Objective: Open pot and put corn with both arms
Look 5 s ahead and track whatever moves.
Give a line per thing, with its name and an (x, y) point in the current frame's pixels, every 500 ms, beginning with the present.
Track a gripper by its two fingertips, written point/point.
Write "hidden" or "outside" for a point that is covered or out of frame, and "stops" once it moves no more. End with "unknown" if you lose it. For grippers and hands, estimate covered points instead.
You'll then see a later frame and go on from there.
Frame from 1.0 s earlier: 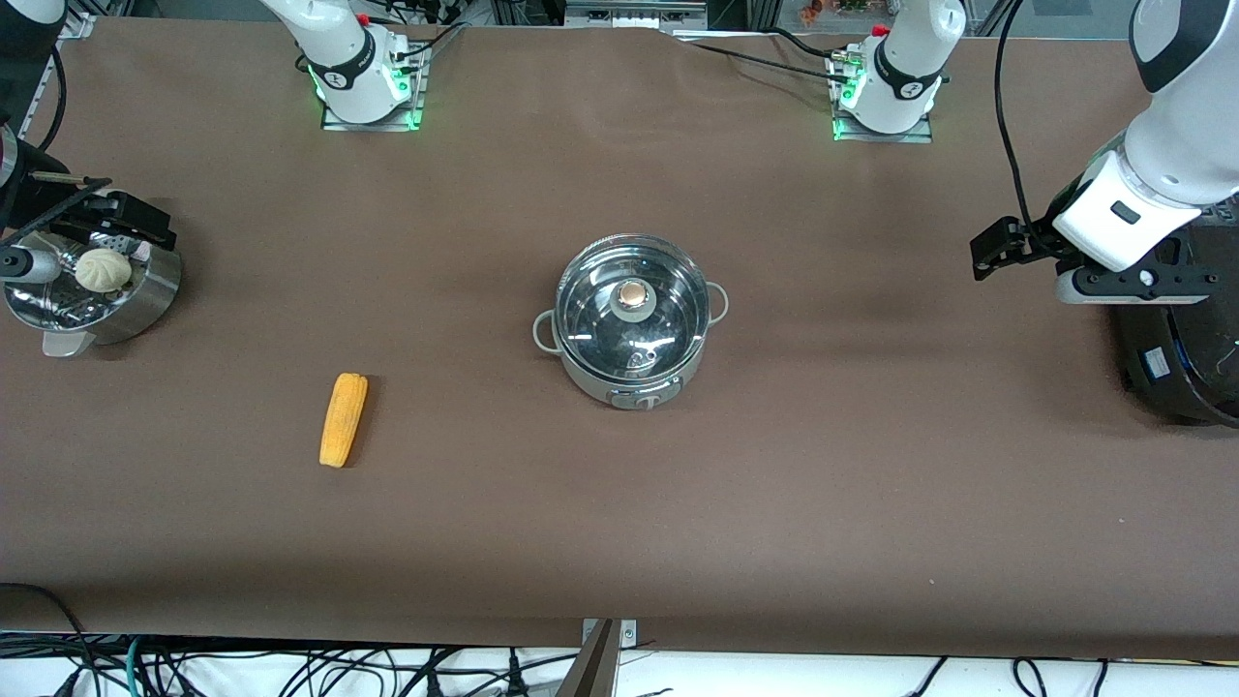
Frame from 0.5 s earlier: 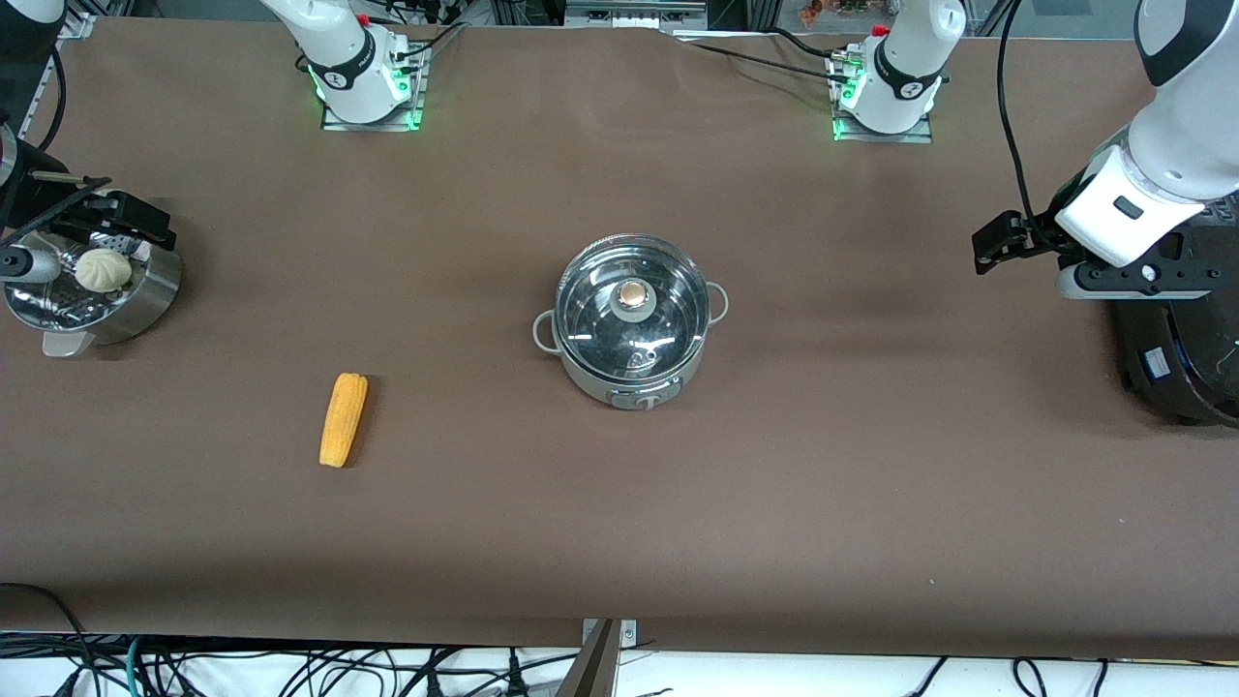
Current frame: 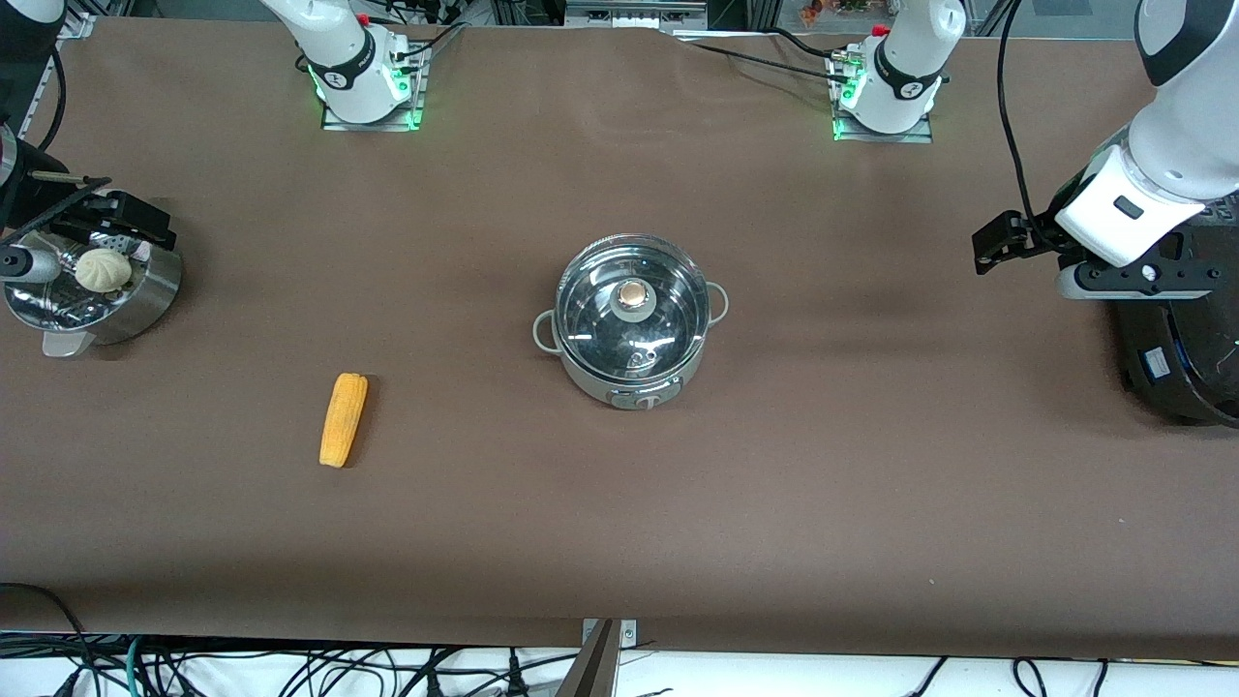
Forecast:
yellow corn cob: (343, 420) (343, 420) (343, 420) (343, 420) (343, 420) (343, 420) (343, 420) (358, 401) (386, 367) (501, 327) (619, 311)
glass pot lid with knob: (631, 306) (631, 306) (631, 306) (631, 306) (631, 306) (631, 306) (631, 306) (684, 298) (777, 285) (845, 323) (866, 367)
robot's left gripper: (980, 266)/(1057, 266) (978, 267)/(1056, 264) (970, 264)/(1047, 263) (894, 251)/(968, 258) (668, 262)/(732, 279) (608, 287)/(664, 306) (601, 283)/(655, 303) (615, 290)/(643, 301) (705, 270)/(740, 278) (883, 326)/(918, 333) (859, 353)/(887, 360)
robot's right gripper: (91, 237)/(169, 243) (91, 237)/(169, 243) (104, 251)/(180, 256) (145, 285)/(215, 288) (268, 387)/(324, 386) (301, 414)/(352, 414) (313, 420)/(361, 420) (332, 420)/(355, 420) (337, 396)/(356, 395) (513, 300)/(535, 300) (619, 305)/(638, 304)

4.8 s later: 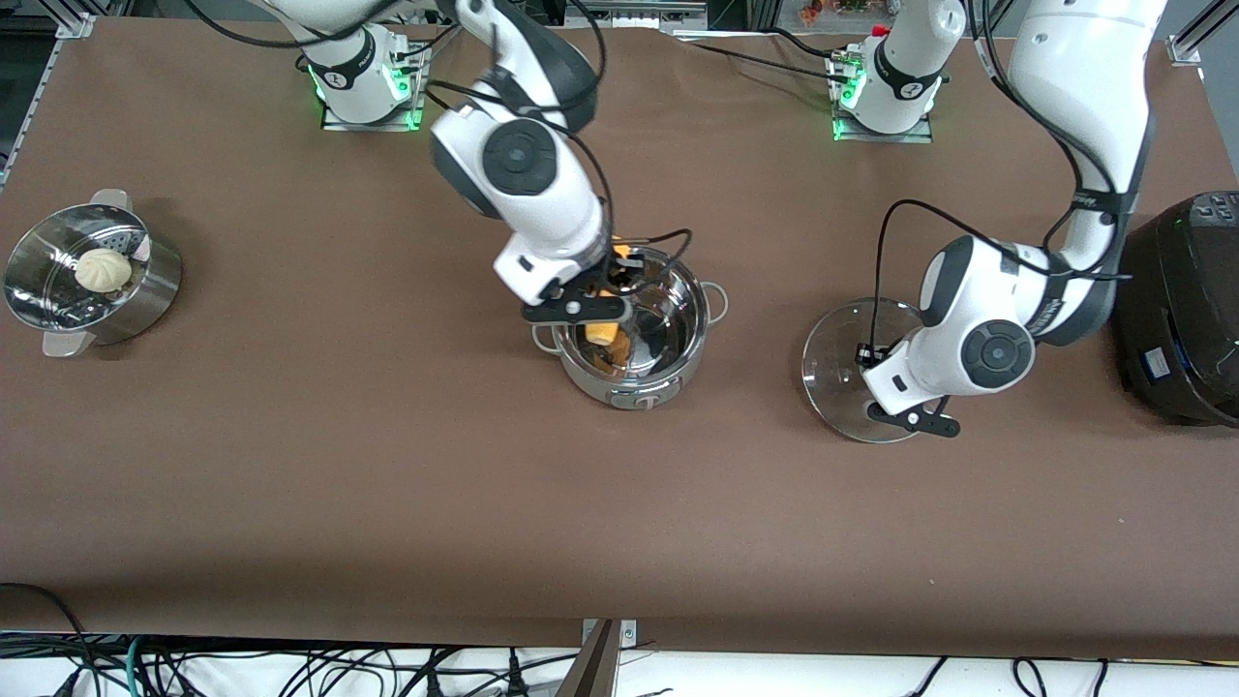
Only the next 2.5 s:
yellow corn cob: (610, 302) (629, 321) stops
robot's left gripper: (869, 361)/(899, 368) (866, 345)/(915, 360) (986, 263)/(1070, 279) (1002, 268)/(1078, 274) (988, 257)/(1065, 261) (988, 257)/(1065, 261)
robot's right gripper: (594, 293)/(615, 292) (624, 318)/(642, 317) (605, 324)/(649, 321) (445, 335)/(516, 333) (121, 346)/(200, 353) (22, 263)/(104, 267)

